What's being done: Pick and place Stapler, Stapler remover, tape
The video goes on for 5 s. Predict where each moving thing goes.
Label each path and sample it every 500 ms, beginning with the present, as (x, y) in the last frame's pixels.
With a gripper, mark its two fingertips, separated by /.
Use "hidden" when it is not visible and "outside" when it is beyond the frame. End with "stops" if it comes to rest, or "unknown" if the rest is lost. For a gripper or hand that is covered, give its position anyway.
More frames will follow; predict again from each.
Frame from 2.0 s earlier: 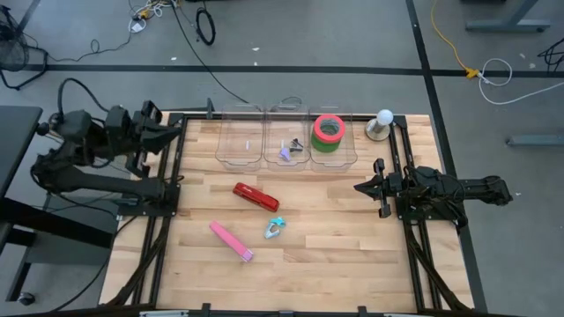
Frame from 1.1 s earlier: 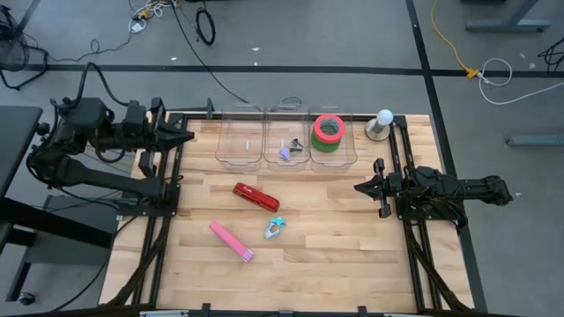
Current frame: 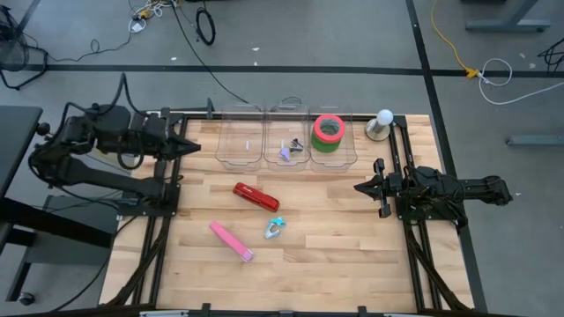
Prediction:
robot's left gripper: (202, 147)/(202, 147) (225, 158)/(225, 158) (241, 174)/(241, 174) (247, 185)/(247, 185) (243, 209)/(243, 209) (229, 237)/(229, 237) (227, 238)/(227, 238) (232, 233)/(228, 238) (236, 229)/(226, 243) (235, 228)/(226, 242) (232, 234)/(223, 247)

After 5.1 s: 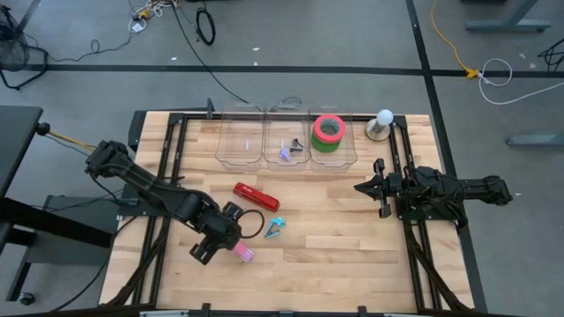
pink stapler: (231, 241) (231, 241) (231, 241) (231, 241) (231, 241) (231, 241) (231, 241) (231, 241) (244, 233) (252, 213) (248, 181)
robot's left gripper: (233, 235)/(224, 248) (234, 236)/(224, 249) (236, 233)/(222, 250) (233, 230)/(220, 246) (231, 228)/(219, 243) (229, 230)/(220, 241) (227, 233)/(221, 240) (227, 234)/(221, 241) (233, 226)/(228, 234) (248, 206)/(244, 215) (246, 175)/(245, 184)

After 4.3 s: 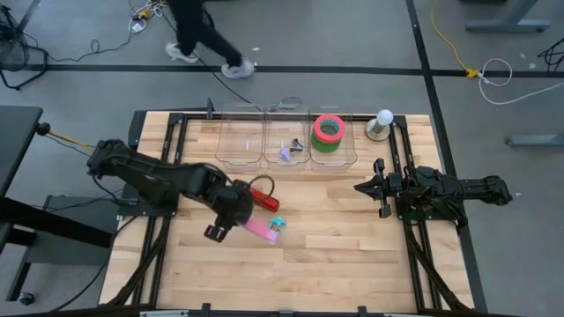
pink stapler: (254, 226) (249, 194) (245, 162) (241, 129) (239, 125) (237, 122) (235, 132) (235, 137) (231, 141) stops
robot's left gripper: (243, 216)/(239, 225) (249, 188)/(247, 197) (242, 158)/(244, 166) (231, 133)/(236, 139) (227, 124)/(233, 128) (227, 126)/(235, 128) (229, 136)/(236, 137) (228, 142)/(235, 142) (224, 144)/(232, 144) stops

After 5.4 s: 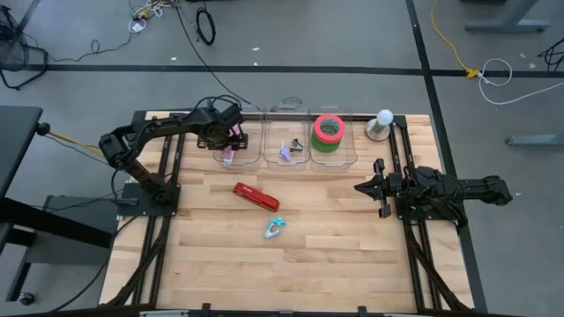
robot's left gripper: (225, 148)/(237, 148) (225, 138)/(237, 139) (232, 129)/(245, 132) (242, 138)/(252, 144) (253, 155)/(256, 167) (260, 169)/(255, 183) (263, 181)/(257, 194) (263, 188)/(258, 200) (264, 188)/(257, 203) (255, 189)/(248, 204) (256, 189)/(250, 203)

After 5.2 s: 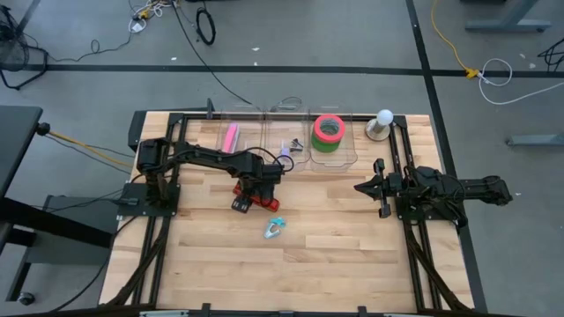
red stapler: (256, 197) (256, 197) (255, 198) (256, 194) (264, 185) (268, 172) (265, 155) (257, 138) (249, 130) stops
robot's left gripper: (255, 190)/(250, 202) (255, 192)/(251, 200) (255, 192)/(251, 200) (255, 188)/(251, 196) (261, 180)/(258, 188) (265, 170)/(264, 178) (260, 150)/(261, 157) (251, 137)/(256, 143) (243, 129)/(250, 132) stops

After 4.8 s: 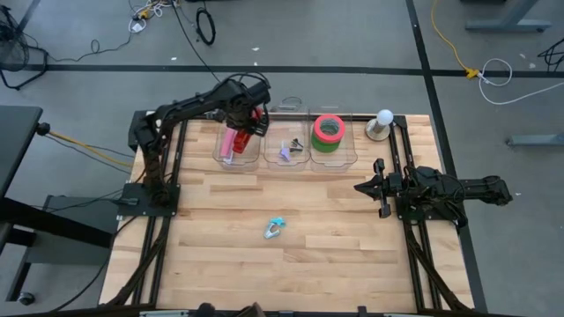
red stapler: (248, 130) (247, 134) (247, 137) (247, 140) stops
robot's left gripper: (242, 130)/(250, 133) (244, 133)/(252, 135) (245, 139)/(253, 141) (244, 140)/(252, 142) (243, 140)/(253, 143) (242, 135)/(252, 138) (247, 138)/(257, 143) (260, 156)/(268, 164) (264, 189)/(270, 200) (266, 213)/(270, 226) (272, 226)/(275, 239)

